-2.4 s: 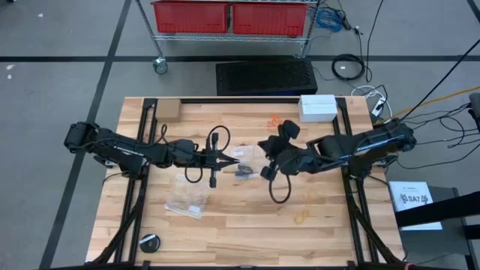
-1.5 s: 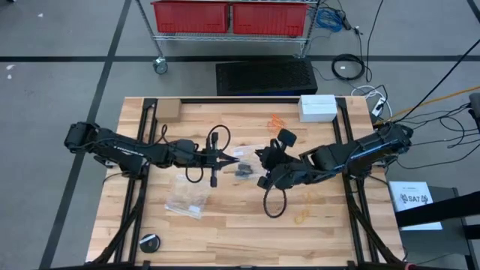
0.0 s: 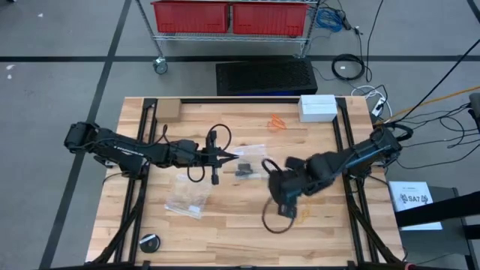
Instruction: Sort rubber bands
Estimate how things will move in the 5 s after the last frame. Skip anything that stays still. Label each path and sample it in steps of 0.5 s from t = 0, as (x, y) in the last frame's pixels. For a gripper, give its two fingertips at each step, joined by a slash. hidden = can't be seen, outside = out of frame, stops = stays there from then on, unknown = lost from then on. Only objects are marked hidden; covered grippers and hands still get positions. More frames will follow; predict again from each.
thin yellow rubber band: (308, 198) hidden hidden hidden hidden hidden (255, 172) hidden hidden (242, 160) (246, 160)
robot's right gripper: (279, 196)/(280, 186) (309, 205)/(313, 197) (305, 201)/(313, 195) (305, 198)/(309, 196) (294, 199)/(294, 199) (268, 186)/(268, 186) (255, 163)/(255, 163) (251, 160)/(251, 160) (247, 154)/(247, 154) (244, 160)/(245, 157) (271, 177)/(272, 169)

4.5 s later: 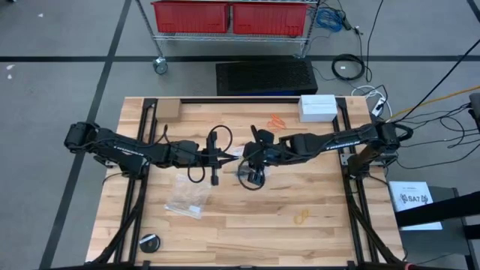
pair of yellow rubber bands: (301, 217) (301, 217) hidden hidden hidden hidden hidden hidden hidden hidden (253, 157)
robot's right gripper: (244, 160)/(245, 157) (271, 177)/(272, 169) (301, 217)/(303, 208) (303, 229)/(300, 215) (301, 224)/(298, 214) (298, 217)/(298, 217) (273, 194)/(273, 194) (258, 166)/(258, 166) (250, 160)/(250, 160) (251, 155)/(251, 155) (257, 150)/(257, 150)

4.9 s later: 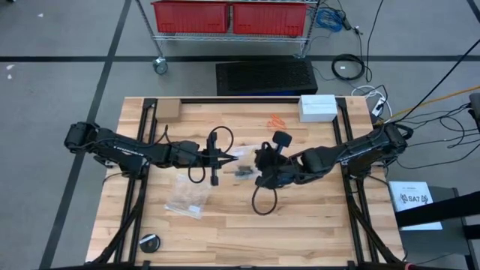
clear bag for yellow bands: (251, 160) (251, 159) (251, 159) (251, 159) (251, 158) (250, 159) (249, 162) (251, 169) (249, 174) stops
pair of yellow rubber bands: (253, 157) hidden hidden hidden hidden (245, 160) (244, 162) hidden hidden hidden hidden
robot's left gripper: (237, 158)/(237, 158) (238, 158)/(238, 158) (237, 158)/(237, 158) (238, 157)/(238, 157) (238, 157)/(238, 157) (237, 157)/(237, 157) (235, 155)/(235, 155) (244, 171)/(244, 174) (249, 166)/(249, 175) (242, 158)/(242, 166) (242, 155)/(243, 164)
robot's right gripper: (256, 151)/(256, 151) (256, 151)/(256, 151) (253, 157)/(253, 157) (250, 156)/(250, 156) (247, 163)/(248, 158) (261, 170)/(264, 161) (280, 183)/(280, 183) (268, 188)/(268, 188) (258, 181)/(264, 178) (257, 183)/(266, 181) (253, 167)/(258, 166)

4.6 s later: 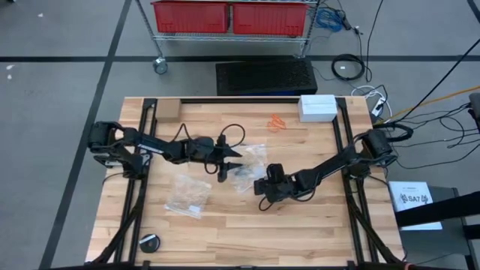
clear bag for yellow bands: (247, 176) (245, 173) (244, 169) (243, 167) (242, 169) (241, 170) (240, 173) stops
robot's left gripper: (242, 157)/(242, 165) (242, 155)/(243, 164) (241, 152)/(242, 161) (241, 148)/(242, 156) (239, 146)/(240, 154) (239, 146)/(240, 153) (238, 147)/(238, 155) (243, 155)/(241, 163) (243, 160)/(243, 160) stops
robot's right gripper: (255, 181)/(264, 180) (253, 165)/(257, 164) (251, 162)/(258, 160) (251, 154)/(252, 154) (251, 160)/(257, 159) (247, 156)/(250, 155) (246, 156)/(246, 156) (249, 163)/(249, 162) (246, 163)/(246, 163) (243, 165)/(245, 160) (244, 158)/(246, 154)

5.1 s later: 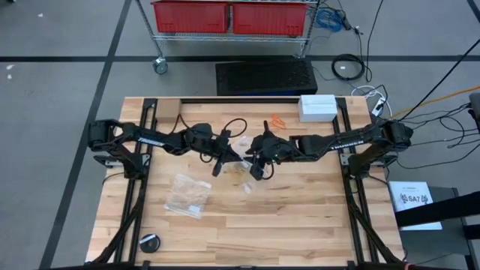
clear bag for yellow bands: (241, 174) (242, 174) (242, 174) (242, 173) (241, 173) (241, 173) (243, 176) (246, 176) (255, 175) (264, 175) (271, 177)
thin yellow rubber band: (240, 169) (240, 169) (240, 170) (240, 170) (239, 170) (240, 171) (241, 174) (243, 174) (251, 174) (259, 174) hidden
pair of yellow rubber bands: (237, 172) (237, 172) (236, 172) (236, 172) (235, 172) (235, 173) (237, 178) (238, 179) (246, 180) (253, 181) hidden
robot's left gripper: (243, 160)/(243, 160) (243, 160)/(243, 160) (243, 158)/(243, 158) (243, 158)/(243, 158) (243, 157)/(243, 157) (243, 157)/(243, 157) (245, 160)/(245, 160) (246, 160)/(246, 160) (257, 158)/(257, 162) (251, 149)/(252, 157) (247, 141)/(249, 148)
robot's right gripper: (244, 158)/(246, 153) (242, 159)/(244, 155) (244, 159)/(244, 158) (252, 164)/(252, 164) (263, 174)/(263, 173) (270, 177)/(270, 177) (275, 180)/(275, 179) (276, 184)/(280, 177) (263, 187)/(264, 184) (284, 188)/(284, 188) (277, 183)/(277, 183)

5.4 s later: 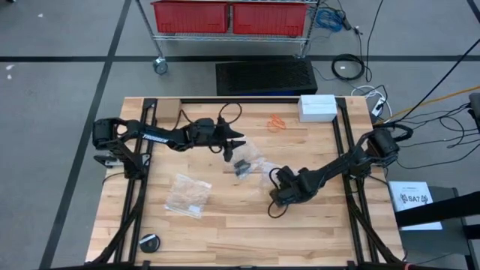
clear bag for yellow bands: (277, 178) (295, 181) stops
clear bag with black bands: (243, 157) (243, 157) (243, 157) (247, 168) (250, 190) (251, 189) (252, 185) stops
empty clear bag: (188, 196) (188, 196) (188, 196) (188, 196) (188, 196) (188, 196) (188, 196) (188, 196) (191, 191) (198, 177) (209, 155)
robot's left gripper: (244, 136)/(245, 143) (244, 140)/(245, 147) (234, 140)/(234, 141) (229, 138)/(229, 138) (231, 137)/(231, 137) (230, 137)/(230, 137) (230, 137)/(230, 137) (197, 170)/(197, 171) (195, 185)/(195, 186) (210, 158)/(210, 159) (217, 128)/(217, 128)
robot's right gripper: (284, 184)/(284, 184) (302, 173)/(302, 173) (259, 153)/(259, 153) (258, 178)/(258, 178) (250, 181)/(250, 181) (250, 175)/(250, 175) (250, 167)/(250, 167) (253, 168)/(253, 168) (260, 177)/(260, 177) (262, 180)/(262, 180) (250, 181)/(250, 180)

